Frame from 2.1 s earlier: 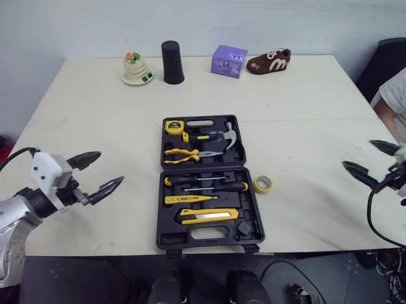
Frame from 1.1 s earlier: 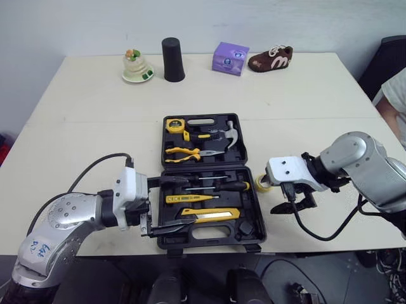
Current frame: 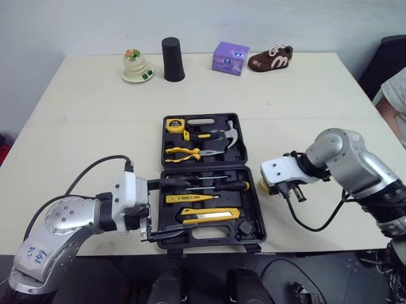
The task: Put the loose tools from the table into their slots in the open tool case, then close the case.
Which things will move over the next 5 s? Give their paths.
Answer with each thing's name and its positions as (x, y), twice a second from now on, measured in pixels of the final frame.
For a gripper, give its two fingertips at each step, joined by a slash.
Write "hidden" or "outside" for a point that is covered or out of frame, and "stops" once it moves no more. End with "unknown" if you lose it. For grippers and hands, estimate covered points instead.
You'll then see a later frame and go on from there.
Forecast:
yellow tape roll: (268, 184) (251, 218) (248, 224) (247, 225) (246, 225) (246, 225) (246, 225) (246, 225) (245, 227) (247, 227) (248, 226)
left gripper: (191, 184)/(197, 225) (190, 186)/(197, 228) (190, 194)/(196, 237) (187, 193)/(194, 235) (186, 193)/(192, 234) (181, 194)/(188, 237) (141, 181)/(153, 208) (129, 171)/(138, 180) (156, 168)/(158, 171) (168, 163)/(170, 166) (137, 135)/(154, 143)
right gripper: (269, 193)/(266, 186) (257, 230)/(253, 219) (255, 235)/(249, 224) (263, 242)/(248, 227) (254, 242)/(242, 230) (237, 233)/(235, 230) (249, 196)/(248, 193) (253, 169)/(253, 166) (248, 169)/(248, 166) (251, 169)/(251, 166) (266, 158)/(279, 149)

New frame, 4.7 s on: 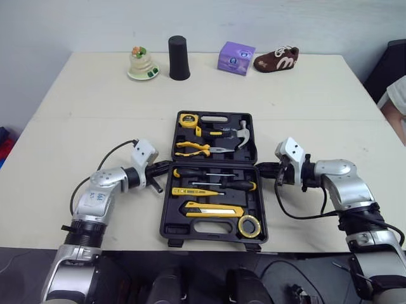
yellow tape roll: (249, 226) (248, 225) (246, 225) (246, 225) (245, 222) (244, 209) (242, 193) hidden hidden hidden hidden
black plastic tool case: (214, 181) (212, 181) (209, 179) (209, 179) (210, 176) (210, 160) (212, 139) (214, 145) (217, 158) (220, 171) (221, 174)
left gripper: (171, 161)/(173, 165) (136, 128)/(153, 136) (178, 136)/(177, 141) (177, 145)/(176, 148) (179, 143)/(178, 147) (182, 133)/(179, 138) (171, 123)/(170, 129) (161, 127)/(161, 132) (150, 135)/(151, 138) (140, 142)/(142, 145) (166, 137)/(168, 140)
right gripper: (254, 169)/(254, 165) (265, 153)/(279, 143) (244, 146)/(245, 142) (243, 148)/(245, 144) (243, 146)/(244, 142) (244, 136)/(245, 131) (251, 126)/(254, 120) (261, 150)/(263, 145) (271, 182)/(272, 177) (281, 213)/(281, 210) (264, 234)/(264, 231)

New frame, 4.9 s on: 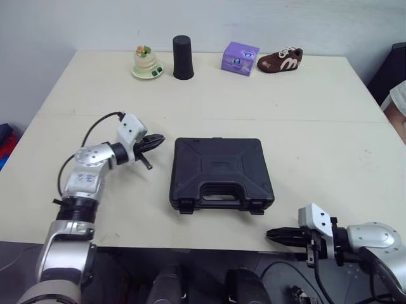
black plastic tool case: (221, 174) (221, 174) (229, 177) (227, 176) (229, 176) (229, 176) (226, 177) (222, 179) (216, 179) (223, 178) (229, 179)
left gripper: (163, 136)/(165, 138) (180, 143)/(181, 146) (180, 153)/(180, 156) (173, 168)/(173, 171) (222, 165)/(223, 168) (267, 162)/(268, 165) (271, 162)/(272, 165) (266, 164)/(266, 167) (262, 164)/(263, 167) (247, 163)/(247, 167) (223, 190)/(222, 194)
right gripper: (266, 236)/(266, 232) (256, 227)/(256, 223) (264, 207)/(265, 203) (263, 194)/(265, 191) (275, 193)/(277, 190) (279, 194)/(281, 191) (276, 190)/(278, 187) (271, 186)/(273, 182) (266, 183)/(268, 180) (259, 207)/(260, 203) (237, 227)/(238, 222)

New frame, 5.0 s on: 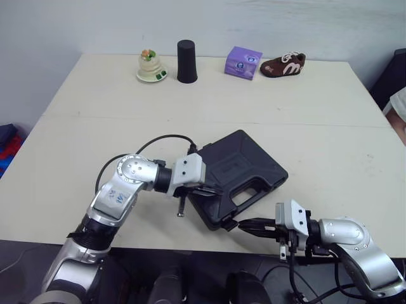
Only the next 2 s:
left gripper: (223, 190)/(222, 194) (222, 202)/(221, 205) (219, 201)/(218, 205) stops
right gripper: (237, 227)/(238, 222) (234, 235)/(234, 231) (224, 234)/(224, 230) (221, 227)/(221, 223) (220, 225)/(221, 221)

